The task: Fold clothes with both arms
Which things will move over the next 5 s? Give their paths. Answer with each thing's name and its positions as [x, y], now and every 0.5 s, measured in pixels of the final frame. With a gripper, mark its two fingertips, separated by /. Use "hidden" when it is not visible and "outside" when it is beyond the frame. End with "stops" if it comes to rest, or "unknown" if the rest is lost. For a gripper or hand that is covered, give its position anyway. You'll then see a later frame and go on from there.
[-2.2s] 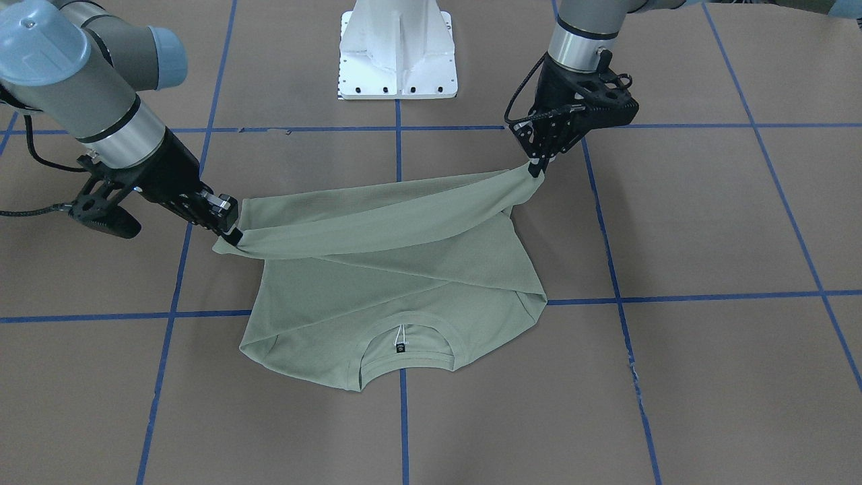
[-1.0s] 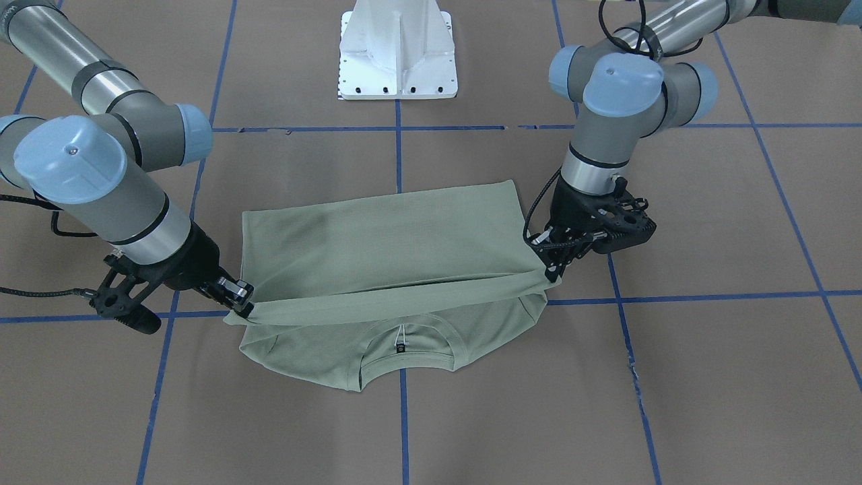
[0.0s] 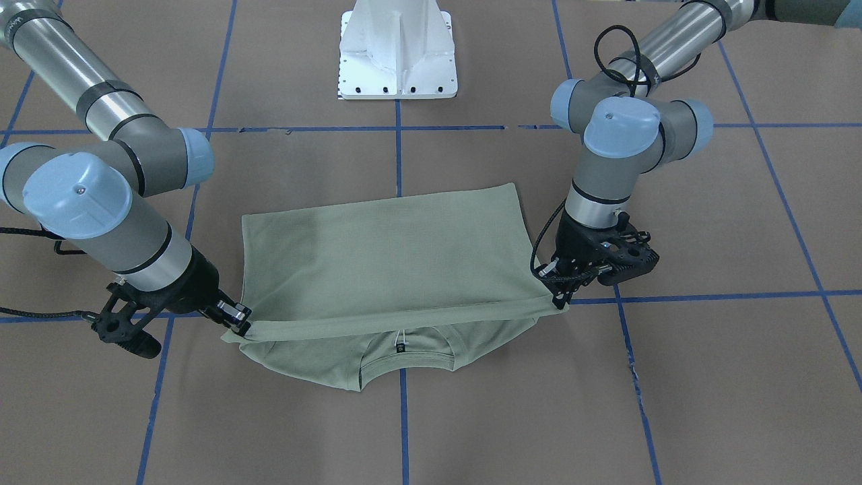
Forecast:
green T-shirt: [392, 284] [391, 284] [391, 284] [391, 284] [391, 284] [391, 284] [391, 284] [379, 274] [348, 249] [318, 223] [296, 199]
robot's left gripper: [556, 305]/[555, 306] [559, 303]/[548, 306] [572, 292]/[532, 304] [569, 285]/[524, 296] [568, 284]/[524, 295] [569, 282]/[524, 294] [569, 281]/[524, 292] [567, 281]/[522, 292] [565, 278]/[520, 289] stops
robot's right gripper: [251, 330]/[249, 329] [269, 328]/[258, 324] [272, 331]/[232, 318] [267, 264]/[224, 256] [268, 231]/[227, 225] [269, 233]/[231, 227] [267, 234]/[237, 230] [253, 232]/[251, 232] [224, 198]/[223, 198] [211, 133]/[210, 133] [212, 71]/[211, 71]

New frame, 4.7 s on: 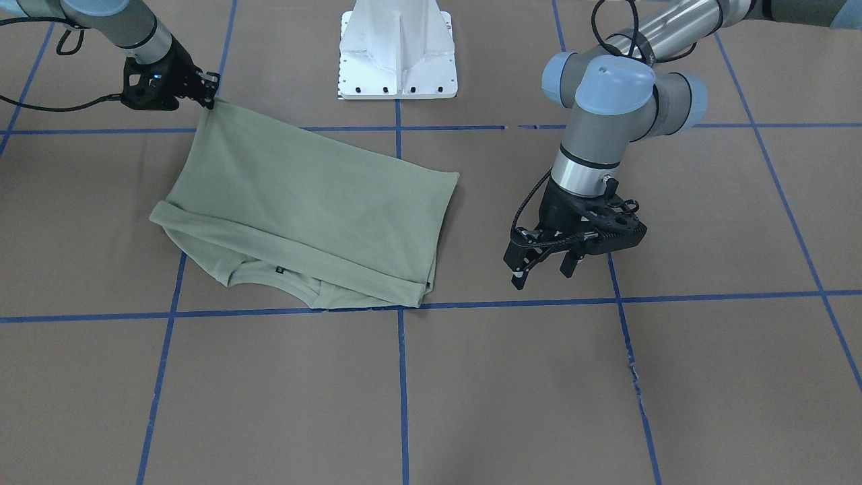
green T-shirt: [307, 214] [290, 191] [284, 182] [284, 182] [284, 182] [284, 182] [284, 182] [284, 182] [284, 183] [283, 184] [315, 206]
robot's left gripper: [563, 276]/[518, 287] [563, 271]/[518, 281] [531, 241]/[485, 247] [468, 177]/[428, 184] [439, 142]/[404, 154] [439, 149]/[406, 162] [436, 153]/[405, 165] [435, 158]/[408, 168] [425, 165]/[413, 169] [422, 175]/[421, 175] [452, 218]/[451, 218]
robot's right gripper: [212, 106]/[211, 106] [214, 64]/[208, 64] [236, 82]/[202, 83] [229, 117]/[188, 119] [224, 132]/[183, 133] [226, 136]/[186, 137] [226, 137]/[185, 137] [225, 137]/[185, 137] [222, 138]/[181, 138] [218, 140]/[178, 140] [211, 143]/[171, 143]

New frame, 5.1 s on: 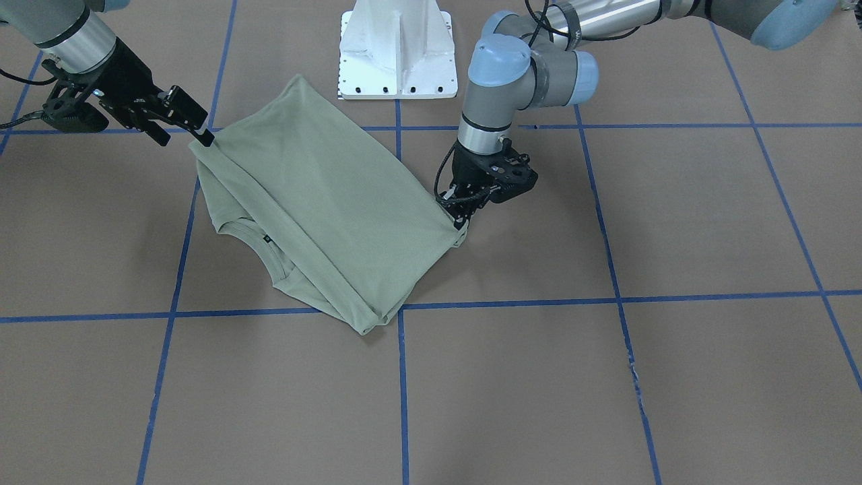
green T-shirt: [322, 210] [349, 230] [376, 253] [386, 282] [390, 296] stops
robot's left gripper: [459, 227]/[458, 228] [486, 283]/[485, 284] [494, 333]/[493, 333] [474, 389]/[473, 390] [469, 415]/[468, 416] [486, 415]/[454, 424] [521, 385]/[471, 392] [548, 311]/[496, 311] [554, 253]/[502, 248] [546, 240]/[495, 234] [540, 237]/[490, 231]
robot's right gripper: [211, 144]/[170, 144] [212, 146]/[172, 147] [214, 148]/[173, 150] [215, 148]/[175, 150] [214, 148]/[173, 151] [214, 151]/[173, 154] [223, 164]/[181, 165] [286, 174]/[237, 172] [344, 185]/[296, 183] [351, 186]/[306, 183] [351, 184]/[307, 182]

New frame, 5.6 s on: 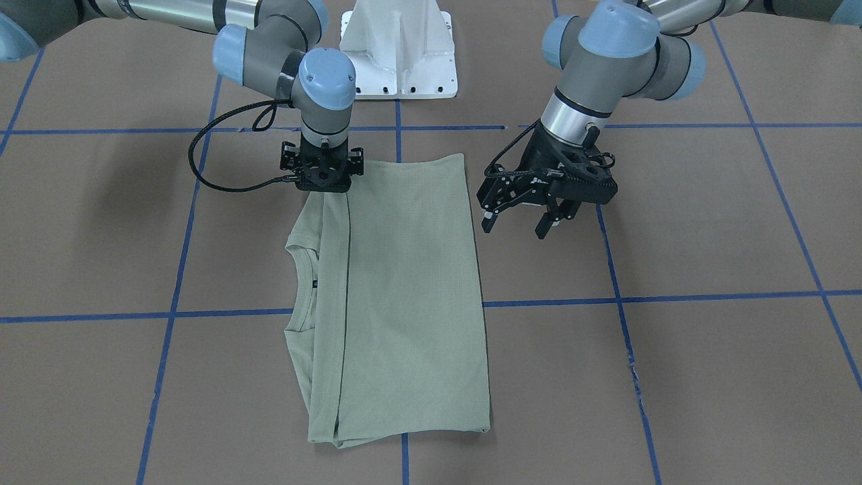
robot's left gripper: [536, 237]/[486, 231] [531, 235]/[482, 229] [525, 233]/[476, 226] [523, 232]/[474, 225] [525, 232]/[476, 225] [542, 233]/[494, 228] [556, 233]/[509, 229] stops
robot's right gripper: [344, 181]/[300, 178] [332, 185]/[287, 182] [292, 187]/[246, 184] [293, 187]/[243, 187] [336, 214]/[286, 221] [360, 244]/[313, 253] [351, 257]/[312, 265] [347, 270]/[317, 278] [345, 274]/[321, 281] [344, 274]/[324, 280] [340, 275]/[329, 278]

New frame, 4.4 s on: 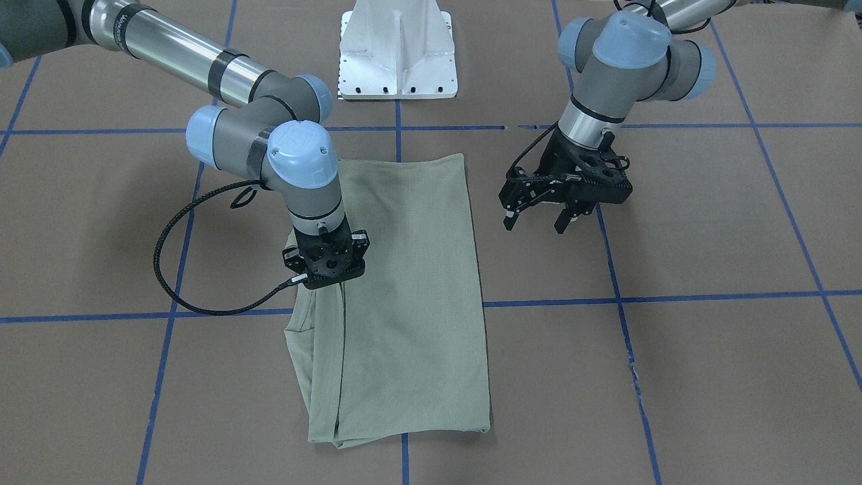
robot's left gripper: [555, 232]/[508, 228] [555, 232]/[508, 228] [555, 232]/[508, 228] [554, 231]/[507, 227] [551, 231]/[504, 226] [550, 231]/[503, 226] [549, 229]/[501, 223] [548, 222]/[500, 215] [547, 208]/[497, 198] stops
robot's right gripper: [344, 274]/[323, 280] [340, 275]/[328, 278] [340, 274]/[331, 277] [341, 273]/[333, 275] [327, 277]/[327, 277] [283, 269]/[283, 269] [285, 265]/[264, 270] [314, 283]/[264, 294] [316, 326]/[264, 339] [317, 343]/[265, 357] [315, 347]/[263, 361]

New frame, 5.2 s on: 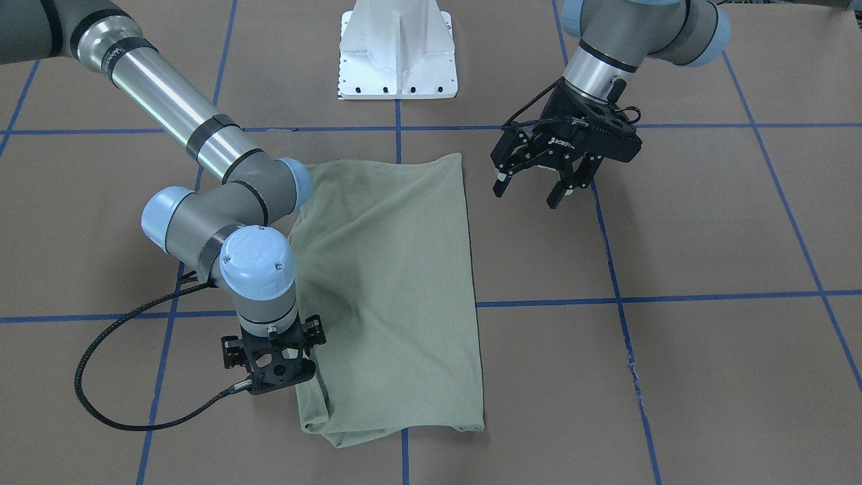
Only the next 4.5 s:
robot's left gripper: [548, 207]/[498, 196] [547, 207]/[497, 196] [535, 198]/[489, 192] [476, 153]/[441, 159] [470, 153]/[439, 166] [472, 161]/[442, 174] [465, 160]/[439, 171] [463, 166]/[442, 175] [457, 171]/[447, 175] [455, 168]/[444, 172]
robot's right gripper: [306, 352]/[253, 366] [254, 372]/[197, 387] [266, 357]/[209, 374] [294, 287]/[240, 300] [318, 252]/[266, 263] [319, 252]/[268, 262] [317, 253]/[266, 263] [314, 254]/[263, 264] stops

